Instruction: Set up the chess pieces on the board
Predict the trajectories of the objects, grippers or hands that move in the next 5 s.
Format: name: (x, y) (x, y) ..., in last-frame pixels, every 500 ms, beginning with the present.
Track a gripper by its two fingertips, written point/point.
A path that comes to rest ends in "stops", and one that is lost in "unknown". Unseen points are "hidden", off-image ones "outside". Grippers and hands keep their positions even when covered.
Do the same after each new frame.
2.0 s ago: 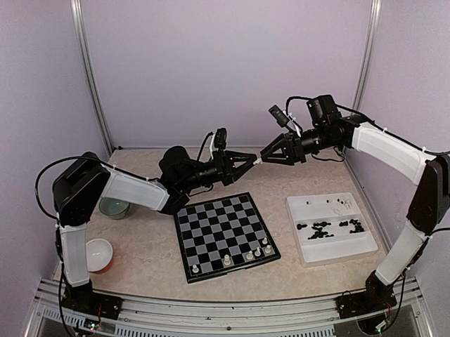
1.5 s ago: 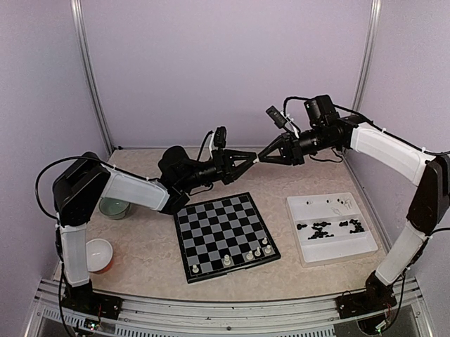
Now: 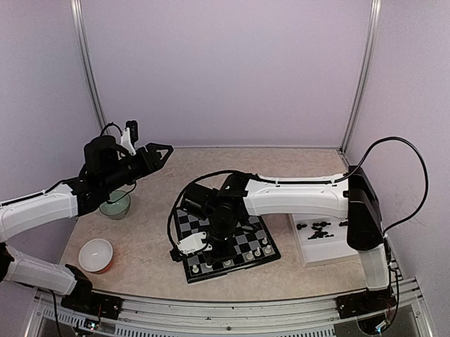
white chess pawn: hidden hidden hidden hidden (336, 211) hidden hidden hidden (316, 203) (278, 189) (268, 194)
robot's left gripper: (160, 154)/(171, 148) (160, 158)/(171, 152) (160, 160)/(171, 154) (162, 161)/(172, 156) (171, 166)/(182, 161) (216, 163)/(228, 163) (228, 167)/(240, 168) (229, 168)/(241, 169) (234, 169)/(245, 169) (250, 182)/(258, 179) (259, 192)/(264, 188)
robot's right gripper: (210, 262)/(209, 261) (208, 264)/(207, 262) (207, 265)/(206, 262) (208, 269)/(205, 262) (226, 219)/(224, 208) (325, 178)/(335, 167) (336, 209)/(342, 203) (337, 215)/(340, 212) (328, 196)/(329, 195) (280, 193)/(281, 191) (272, 200)/(272, 197)

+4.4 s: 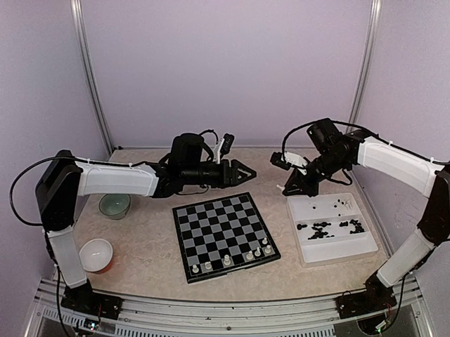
white chess pawn: (281, 187) (271, 192) (268, 194) (269, 194) (245, 190) (218, 213) (195, 252) (193, 258) stops
robot's left gripper: (247, 177)/(255, 175) (256, 190)/(261, 186) (264, 193)/(267, 190) (266, 193)/(266, 192) (241, 179)/(242, 179) (212, 212)/(212, 212) (195, 248)/(195, 249) (192, 256)/(193, 257) (188, 253)/(197, 258) (203, 216)/(215, 220) (193, 197)/(204, 197)
robot's right gripper: (286, 192)/(286, 190) (272, 200)/(272, 197) (272, 199)/(272, 196) (273, 199)/(273, 197) (274, 207)/(274, 204) (275, 208)/(275, 205) (276, 208)/(276, 205) (276, 208)/(276, 205) (275, 209)/(275, 206) (272, 202)/(272, 199) (251, 219)/(251, 216)

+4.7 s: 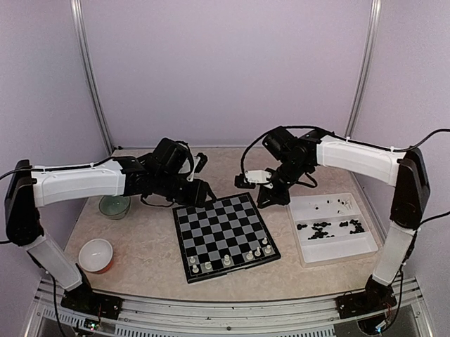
white chess pawn: hidden hidden hidden (244, 228) (243, 226) (243, 225) (243, 225) hidden (248, 188) (238, 187) hidden
robot's left gripper: (203, 199)/(215, 200) (192, 196)/(203, 195) (196, 201)/(207, 201) (198, 202)/(208, 202) (201, 200)/(211, 199) (204, 203)/(214, 202) (207, 208)/(216, 206) (212, 212)/(221, 211) (212, 187)/(222, 186) (229, 172)/(239, 174) (236, 183)/(245, 185)
robot's right gripper: (260, 206)/(260, 203) (244, 224)/(243, 221) (244, 231)/(243, 222) (249, 230)/(249, 224) (249, 227)/(249, 224) (248, 228)/(248, 224) (248, 227)/(247, 226) (249, 223)/(249, 220) (259, 159)/(271, 143) (270, 181)/(280, 169) (283, 181)/(294, 166)

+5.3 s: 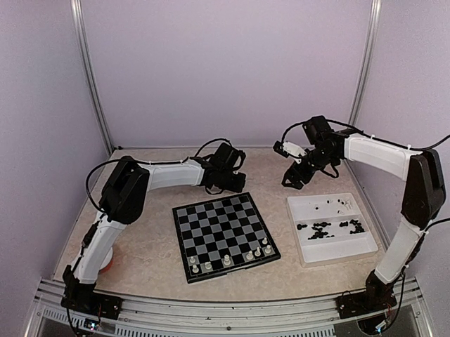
robot's left gripper: (238, 184)/(243, 186) (239, 188)/(241, 188) (220, 187)/(222, 188) (200, 225)/(201, 225) (203, 239)/(204, 240) (203, 249)/(204, 250) (203, 255)/(204, 256) (202, 255)/(206, 260) (204, 236)/(213, 246) (221, 154)/(244, 171) (204, 134)/(235, 141)
robot's right gripper: (284, 184)/(295, 169) (283, 185)/(294, 170) (282, 185)/(292, 171) (280, 188)/(289, 175) (279, 186)/(288, 173) (278, 186)/(288, 172) (278, 186)/(289, 172) (278, 186)/(289, 171) (289, 167)/(305, 152) (337, 181)/(345, 176) (337, 211)/(343, 207)

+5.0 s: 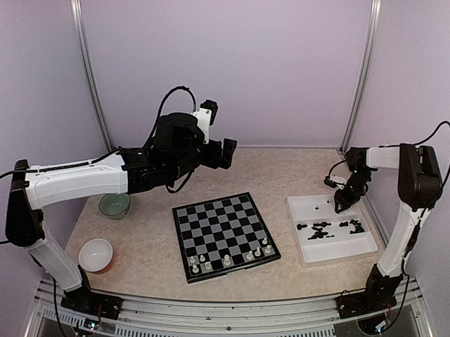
white chess pawn: (339, 212) (339, 212) (334, 203) (326, 189) (316, 170) (313, 165) (313, 165) (312, 164) (308, 166) (301, 168) (287, 173)
robot's left gripper: (204, 135)/(235, 143) (209, 142)/(236, 151) (210, 145)/(236, 153) (234, 157)/(253, 166) (295, 157)/(313, 169) (302, 159)/(318, 170) (305, 160)/(318, 169) (307, 163)/(315, 170) (309, 165)/(314, 169) (301, 172)/(304, 173) (279, 173)/(280, 174)
robot's right gripper: (337, 211)/(343, 208) (338, 217)/(345, 213) (336, 204)/(338, 203) (320, 186)/(321, 186) (315, 162)/(314, 164) (316, 163)/(314, 166) (314, 162)/(312, 165) (314, 162)/(312, 164) (315, 161)/(312, 164) (315, 159)/(312, 162) (310, 167)/(309, 167)

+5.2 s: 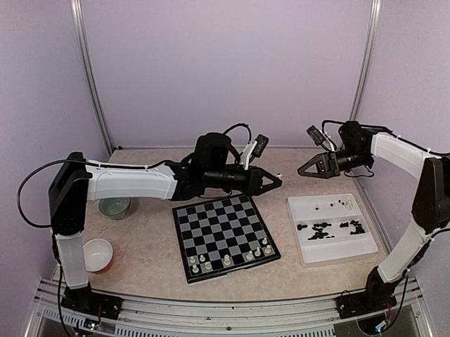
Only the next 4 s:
white chess pawn: (279, 176) (246, 184) (237, 197) (235, 203) (234, 208) (237, 211) hidden (239, 206) (241, 197)
robot's left gripper: (278, 182)/(280, 183) (246, 191)/(247, 190) (231, 204)/(231, 203) (232, 212)/(232, 211) (233, 216)/(234, 215) (235, 217)/(235, 216) (235, 217)/(235, 216) (225, 208)/(229, 201) (234, 187)/(243, 193)
robot's right gripper: (301, 173)/(300, 172) (297, 177)/(297, 175) (292, 186)/(292, 183) (257, 200)/(255, 190) (240, 213)/(235, 200) (239, 221)/(232, 209) (236, 218)/(234, 213) (240, 209)/(239, 206) (239, 207)/(238, 206)

